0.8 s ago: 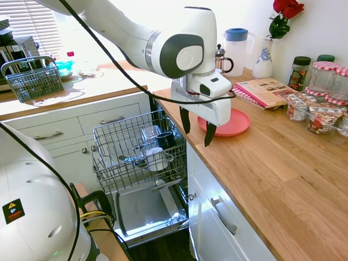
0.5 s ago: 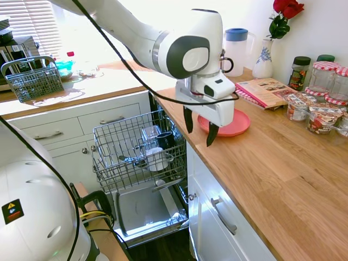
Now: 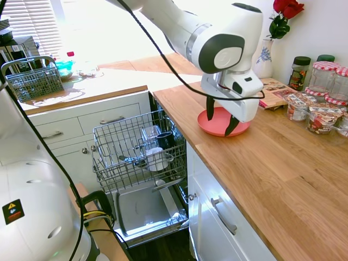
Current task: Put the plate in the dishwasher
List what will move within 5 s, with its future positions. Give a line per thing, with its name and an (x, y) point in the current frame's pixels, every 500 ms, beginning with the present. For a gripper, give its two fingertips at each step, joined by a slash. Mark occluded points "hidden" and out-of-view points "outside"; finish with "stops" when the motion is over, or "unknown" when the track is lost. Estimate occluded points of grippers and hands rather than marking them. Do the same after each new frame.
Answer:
red plate: (223, 122) (223, 122) (223, 122) (222, 121) (221, 119) (216, 116) (189, 92) (133, 95) (106, 122) (105, 135) (104, 141)
robot gripper: (209, 120)/(225, 136) (215, 122)/(229, 139) (220, 123)/(232, 141) (224, 125)/(230, 138) (225, 130)/(228, 136) (226, 124)/(227, 129) (201, 91)/(202, 93) (144, 87)/(143, 88) (109, 109)/(107, 111) (104, 121)/(102, 123) (102, 122)/(100, 125)

